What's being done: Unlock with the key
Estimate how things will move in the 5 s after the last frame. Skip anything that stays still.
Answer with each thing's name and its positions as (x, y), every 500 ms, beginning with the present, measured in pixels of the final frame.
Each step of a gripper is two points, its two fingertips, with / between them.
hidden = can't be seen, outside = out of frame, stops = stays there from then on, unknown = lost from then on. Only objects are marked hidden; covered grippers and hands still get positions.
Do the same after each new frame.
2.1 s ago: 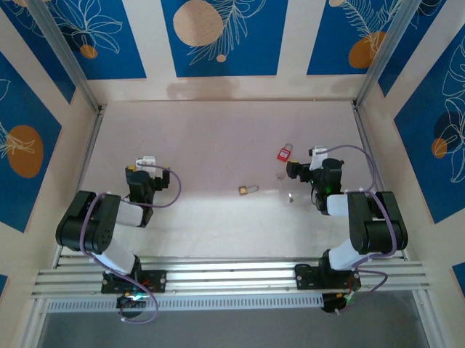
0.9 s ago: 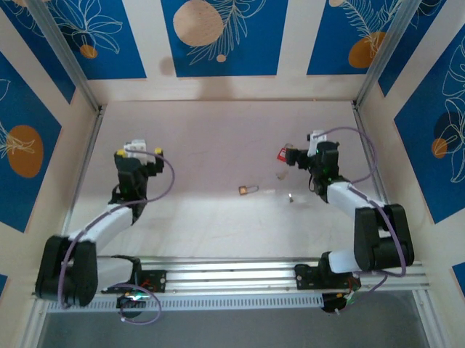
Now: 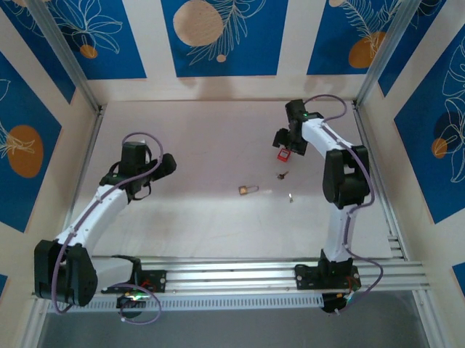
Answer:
red padlock: (285, 152) (285, 152) (278, 154) (248, 161) (236, 167) (223, 173) (219, 175) stops
robot's left gripper: (148, 172)/(170, 162) (156, 173)/(178, 164) (158, 172)/(179, 163) (158, 172)/(178, 163) (156, 174)/(177, 166) (156, 175)/(178, 167) (162, 172)/(183, 164) (178, 174)/(200, 170) (195, 178)/(216, 177) stops
robot's right gripper: (280, 146)/(296, 151) (277, 151)/(292, 155) (277, 154)/(287, 156) (235, 168)/(244, 166) (213, 186)/(224, 179) (219, 186)/(233, 178) (230, 176)/(244, 170) (275, 164)/(281, 164) (274, 176)/(282, 175) (277, 177)/(281, 177) (275, 175)/(276, 174)

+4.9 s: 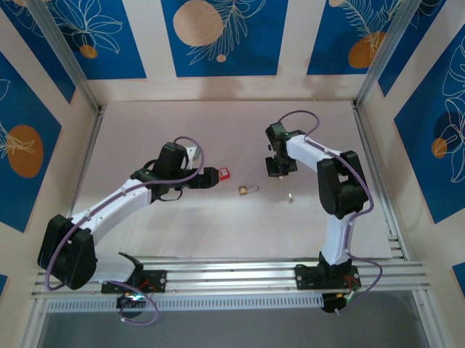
larger silver key: (283, 175) hidden hidden hidden hidden hidden hidden hidden (238, 162) (245, 162) (246, 165)
robot's left gripper: (196, 178)/(217, 177) (199, 173)/(221, 177) (213, 173)/(233, 188) (226, 165)/(241, 178) (228, 163)/(239, 173) (230, 165)/(237, 171) (233, 167)/(235, 170) (234, 169)/(234, 169) (239, 168)/(239, 168) (245, 167)/(245, 167) (250, 176)/(250, 176)
robot's right gripper: (277, 175)/(278, 174) (262, 167)/(264, 166) (247, 160)/(249, 160) (239, 159)/(241, 159) (238, 159)/(240, 158) (236, 163)/(238, 162) (235, 163)/(237, 163) (234, 164)/(237, 163) (252, 155)/(263, 154) (259, 164)/(267, 159) (254, 162)/(259, 158)

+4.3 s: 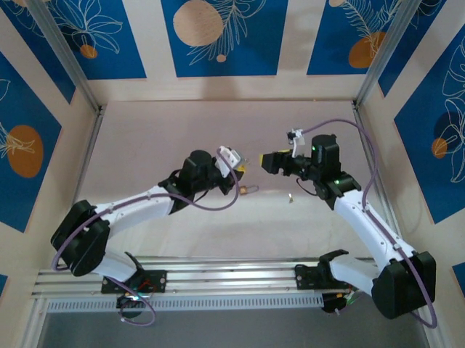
larger silver key: (244, 161) (246, 164) (247, 166) (248, 168) (248, 169) (251, 165) (257, 162) (263, 162) (269, 161) (272, 162) (274, 163)
robot's left gripper: (244, 169)/(244, 169) (249, 174)/(249, 174) (251, 177)/(251, 177) (251, 177)/(251, 177) (251, 178)/(251, 178) (248, 170)/(252, 177) (221, 156)/(234, 165) (209, 158)/(224, 169) (212, 164)/(226, 177) (214, 171)/(227, 182) (217, 176)/(229, 186)
robot's right gripper: (260, 157)/(272, 155) (255, 165)/(261, 159) (250, 163)/(254, 158) (249, 165)/(251, 162) (250, 165)/(250, 164) (252, 161)/(252, 161) (263, 151)/(264, 151) (267, 152)/(267, 152) (275, 153)/(275, 153) (277, 154)/(278, 154) (280, 155)/(280, 155)

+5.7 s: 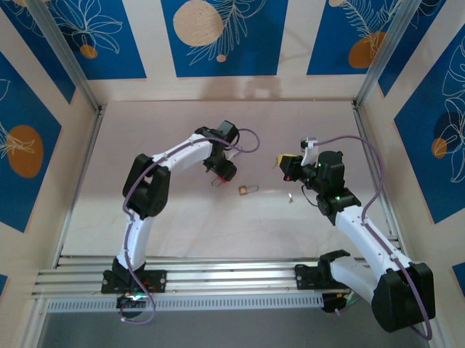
red padlock: (221, 178) (221, 178) (221, 178) (221, 180) (221, 181) (230, 180) (240, 179) (245, 179) stops
larger silver key: (276, 164) (276, 164) (276, 164) (277, 165) (275, 165) (267, 166) (260, 167) (256, 167) stops
robot's left gripper: (217, 169)/(228, 178) (216, 176)/(227, 183) (219, 176)/(228, 183) (220, 177)/(228, 183) (219, 175)/(226, 180) (227, 173)/(233, 178) (241, 172)/(247, 179) stops
robot's right gripper: (281, 156)/(281, 156) (281, 156)/(281, 156) (281, 156)/(282, 156) (282, 157)/(283, 157) (281, 159)/(281, 159) (272, 158)/(273, 158) (263, 157)/(264, 157) (262, 157)/(263, 157) (261, 158)/(261, 158) stops

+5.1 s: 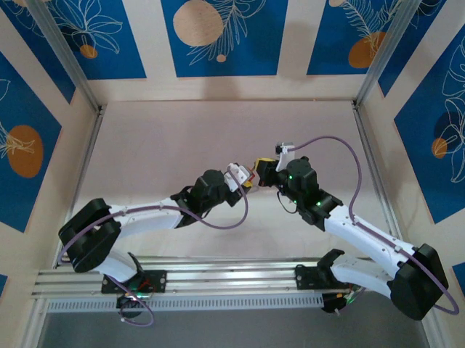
red padlock: (246, 178) (246, 178) (246, 178) (246, 177) (245, 177) (246, 175) (249, 167) (249, 163) (249, 164) (249, 168) (244, 171)
larger silver key: (254, 169) (253, 169) (252, 169) (251, 170) hidden hidden hidden (257, 159) (259, 164) (262, 171) (259, 174)
robot's left gripper: (243, 175)/(249, 182) (243, 175)/(249, 182) (244, 174)/(250, 181) (241, 173)/(248, 180) (240, 173)/(247, 179) (240, 174)/(247, 180) (247, 165)/(254, 172) (246, 163)/(252, 171) (248, 163)/(252, 171) (249, 168)/(249, 175) (246, 168)/(247, 173)
robot's right gripper: (259, 160)/(260, 160) (258, 161)/(259, 161) (256, 161)/(256, 161) (253, 161)/(254, 161) (251, 161)/(252, 161) (249, 166)/(249, 166) (255, 163)/(263, 161) (264, 159)/(278, 157) (280, 150)/(289, 151) (272, 161)/(279, 160) (268, 167)/(274, 167)

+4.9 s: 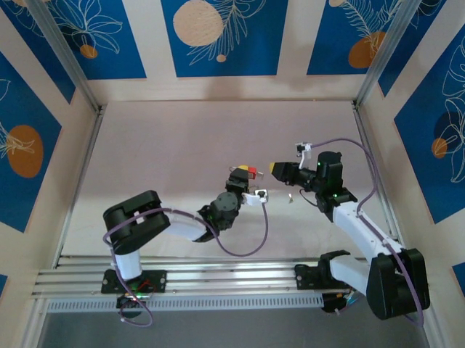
red padlock: (244, 171) (245, 173) (246, 173) (246, 173) (248, 172) (252, 169) (255, 169) (257, 169) (259, 168) stops
larger silver key: (259, 174) (259, 174) (260, 174) (261, 174) (262, 174) (265, 172) (268, 173) (268, 173) hidden hidden hidden
robot's left gripper: (246, 168)/(246, 174) (247, 169)/(247, 174) (247, 169)/(248, 174) (249, 171)/(249, 176) (248, 170)/(249, 175) (255, 165)/(256, 170) (258, 165)/(259, 170) (259, 164)/(259, 169) (254, 163)/(257, 175) (235, 147)/(242, 165) (239, 150)/(242, 164)
robot's right gripper: (270, 165)/(275, 165) (262, 170)/(267, 169) (260, 171)/(265, 171) (261, 171)/(265, 171) (263, 168)/(271, 169) (268, 163)/(272, 174) (264, 165)/(266, 174) (264, 165)/(265, 171) (267, 163)/(268, 169) (271, 161)/(272, 167) (266, 170)/(268, 174)

